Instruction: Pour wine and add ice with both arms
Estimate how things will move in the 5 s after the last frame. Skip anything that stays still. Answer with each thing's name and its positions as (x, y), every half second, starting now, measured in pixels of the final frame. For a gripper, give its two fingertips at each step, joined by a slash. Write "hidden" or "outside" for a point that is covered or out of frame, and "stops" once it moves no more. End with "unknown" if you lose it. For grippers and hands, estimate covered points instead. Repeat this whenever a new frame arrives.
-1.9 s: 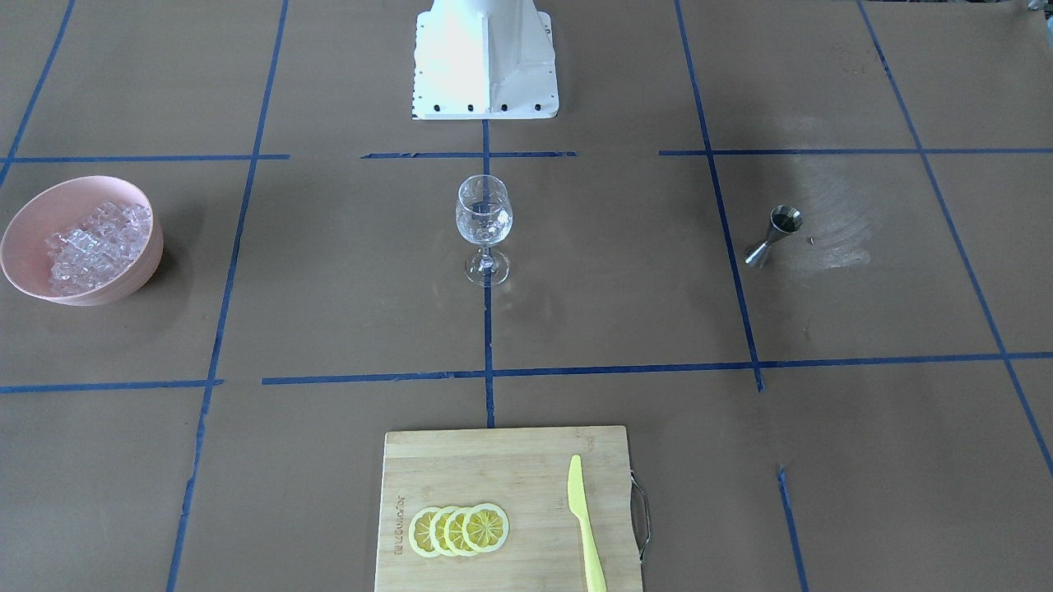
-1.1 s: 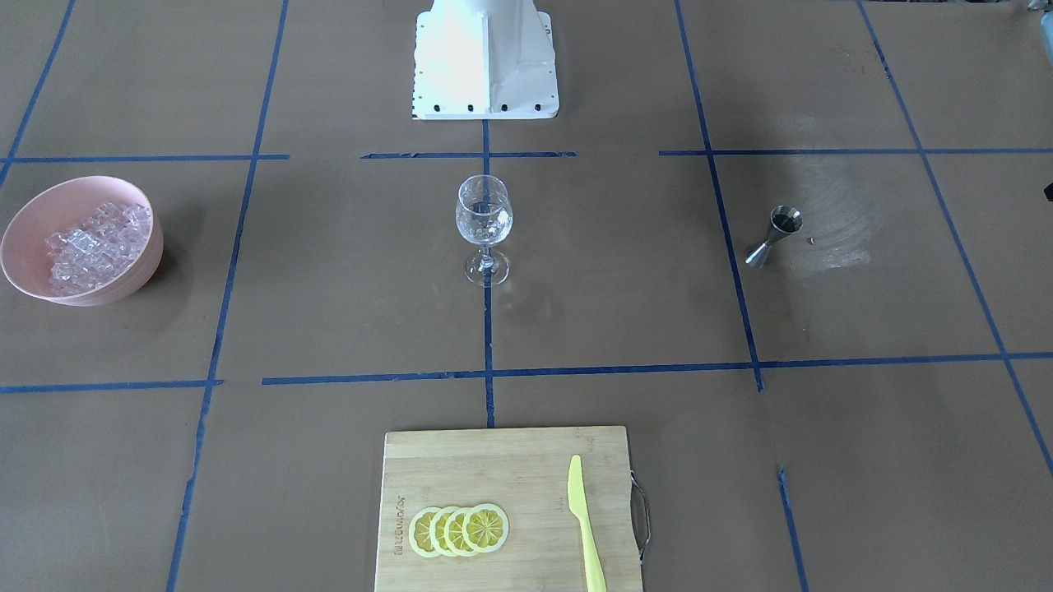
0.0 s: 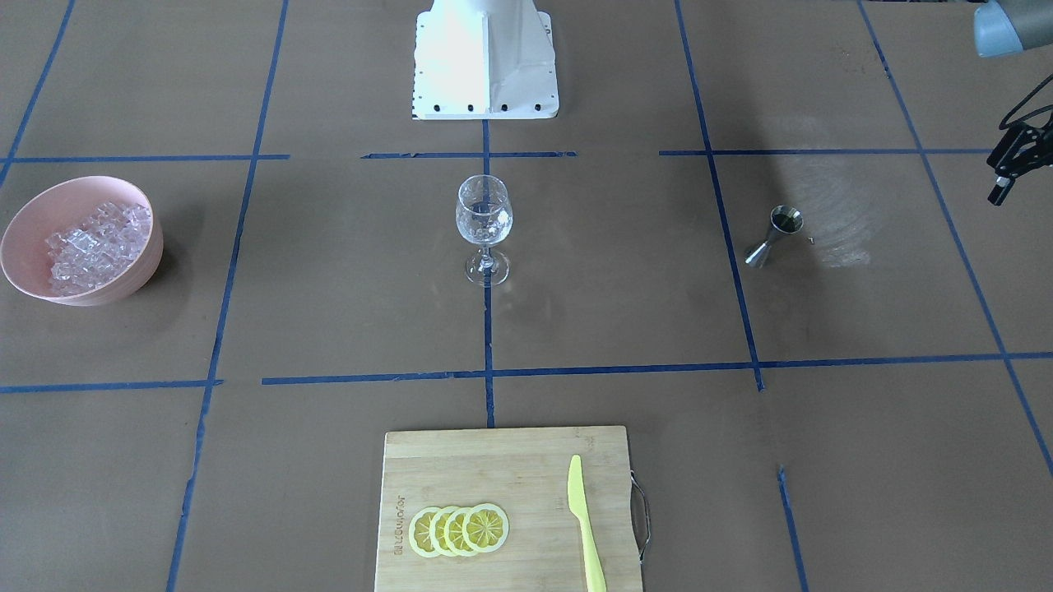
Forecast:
robot's left gripper: outside/(999, 203) (1023, 214)/(960, 209) (962, 203)/(909, 202) (926, 192)/(879, 189) (882, 185)/(829, 178) (825, 189)/(771, 183) (798, 194)/(745, 188) (794, 205)/(741, 200) (806, 223)/(752, 222) (793, 232)/(739, 230) (799, 241)/(748, 240)

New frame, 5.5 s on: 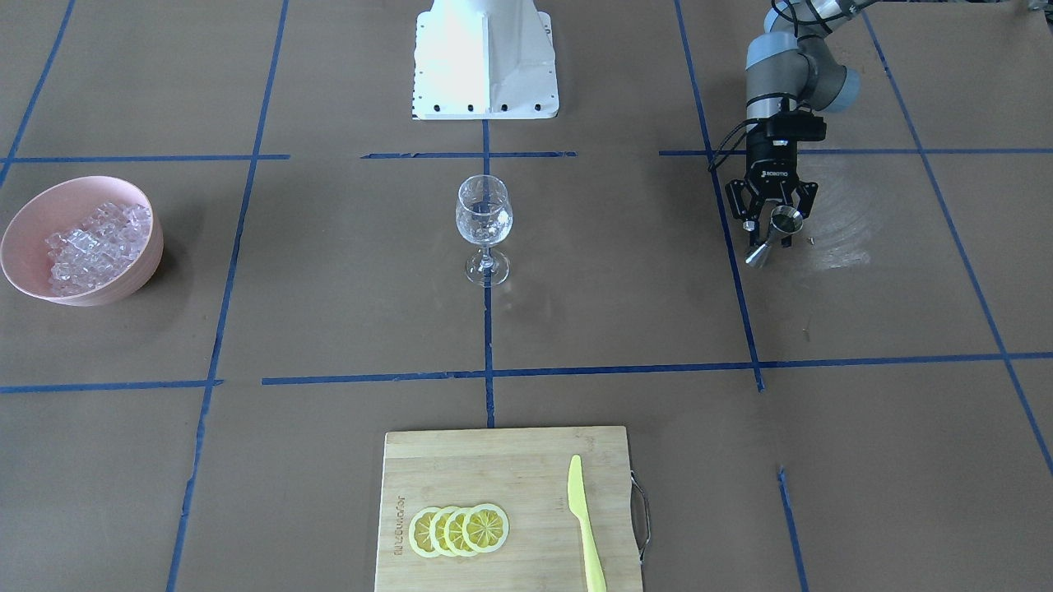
steel jigger: (775, 235) (775, 235) (776, 235) (777, 235) (756, 228) (735, 221) (694, 211) (631, 199) (568, 186) (540, 180) (527, 178)
robot's left gripper: (787, 247)/(754, 246) (780, 248)/(759, 248) (781, 248)/(758, 248) (783, 251)/(763, 251) (780, 252)/(767, 252) (753, 247)/(739, 246) (696, 226)/(681, 224) (638, 210)/(622, 208) (565, 206)/(551, 202) (539, 193)/(528, 189) (530, 199)/(520, 195)

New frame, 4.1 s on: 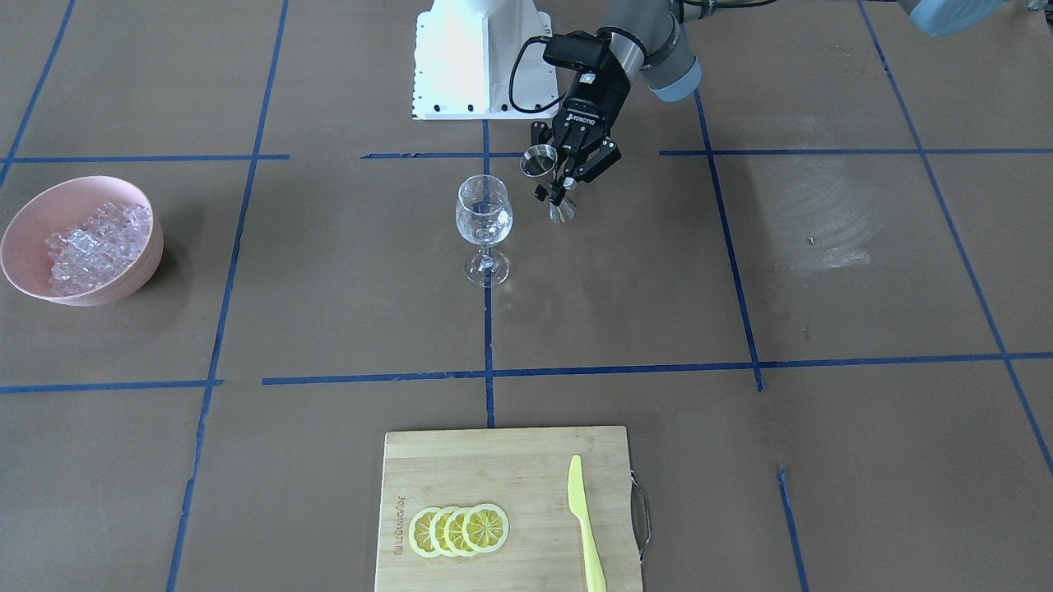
steel jigger: (550, 183) (536, 180) (528, 180) (531, 186) (534, 192) (536, 194) (536, 191) (533, 190) (530, 190) (539, 190) (563, 191)
robot's left gripper: (553, 204)/(540, 200) (538, 191)/(527, 187) (528, 202)/(518, 198) (535, 210)/(527, 207) (543, 215)/(537, 213) (541, 215)/(537, 213) (540, 211)/(538, 210) (537, 211)/(536, 210) (534, 210)/(534, 209) (533, 209)/(533, 208) (541, 208)/(541, 208)

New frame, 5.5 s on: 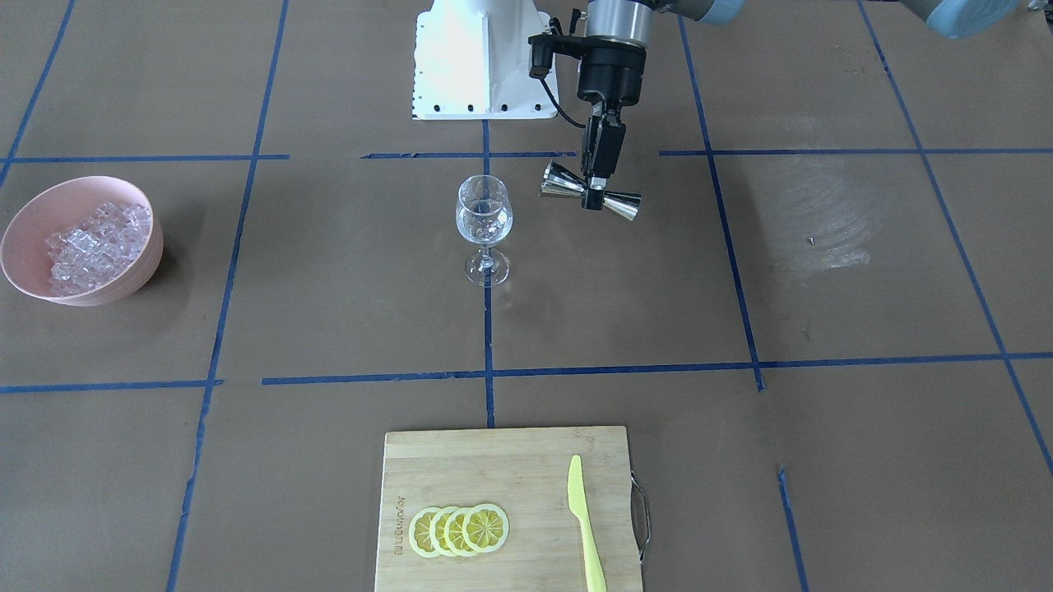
steel jigger: (589, 192) (693, 201) (739, 208) (778, 215) (813, 221) (826, 230) (821, 234) (810, 237) (799, 239) stops
robot's left gripper: (597, 212)/(594, 211) (696, 222)/(687, 221) (787, 231)/(776, 230) (819, 238)/(805, 237) (812, 242)/(798, 239) (822, 248)/(809, 245) (826, 254)/(813, 252) (811, 259)/(798, 257) (798, 260)/(786, 258) (791, 260)/(779, 257) (792, 259)/(776, 256)

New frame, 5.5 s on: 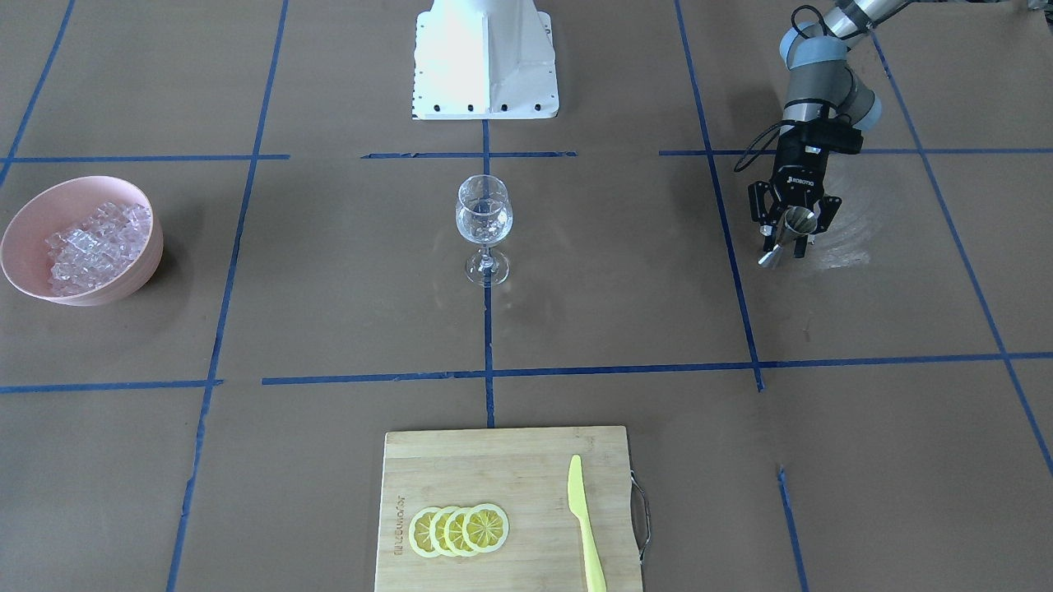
clear ice cube: (84, 242) (84, 242) (84, 242) (84, 242) (84, 242) (84, 242) (84, 242) (84, 242) (140, 230) (244, 209) (348, 187)
robot's left gripper: (795, 258)/(771, 253) (811, 241)/(768, 230) (821, 223)/(778, 209) (852, 197)/(809, 179) (927, 208)/(877, 190) (953, 219)/(897, 198) (954, 221)/(897, 200) (955, 221)/(898, 200) (956, 221)/(898, 200) (958, 219)/(901, 199) (968, 221)/(910, 202)
robot's right gripper: outside outside outside (51, 242)/outside (97, 239)/(35, 239) (106, 237)/(51, 224) (110, 241)/(58, 227) (102, 245)/(72, 236) (97, 236)/(84, 232) (156, 221)/(143, 219) (338, 195)/(326, 193)

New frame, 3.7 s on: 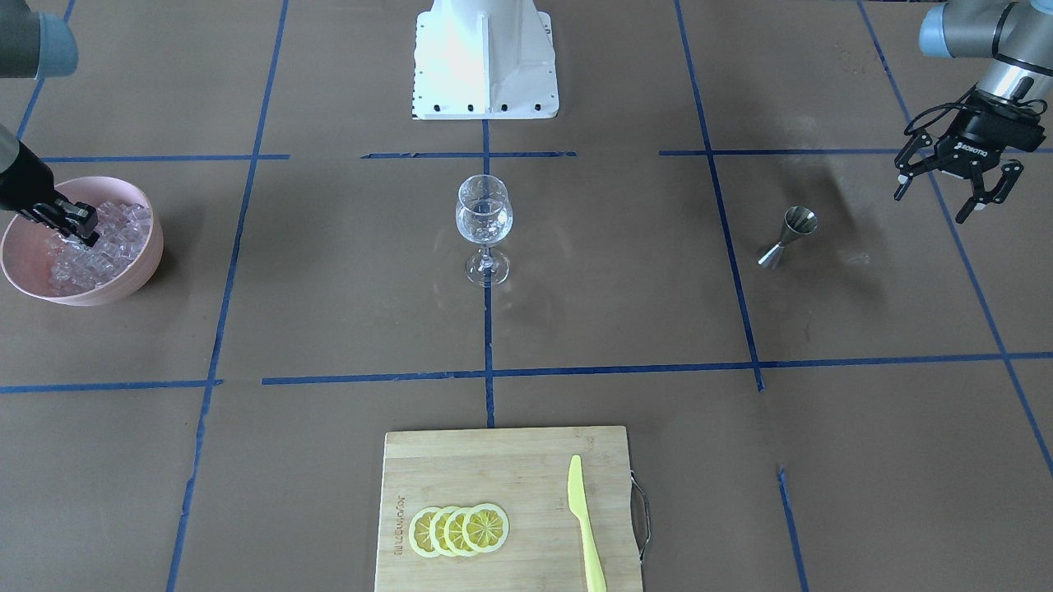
clear ice cube: (84, 242) (188, 220) (291, 199) (392, 176) (473, 156) (479, 175) (481, 193) (483, 211) stops
robot's left gripper: (955, 221)/(898, 200) (956, 220)/(898, 199) (960, 219)/(902, 199) (979, 226)/(921, 206) (990, 227)/(933, 207) (991, 226)/(934, 207) (992, 225)/(935, 205) (1005, 227)/(946, 210) (1036, 232)/(973, 219) outside/(1010, 219) outside/(1041, 212)
robot's right gripper: (95, 242)/(82, 238) (110, 225)/(97, 222) (232, 213)/(220, 211) (417, 172)/(403, 171) (488, 156)/(474, 154) (492, 178)/(478, 176) (503, 185)/(475, 181) (441, 186)/(382, 177) (262, 221)/(197, 212) (25, 257)/outside outside

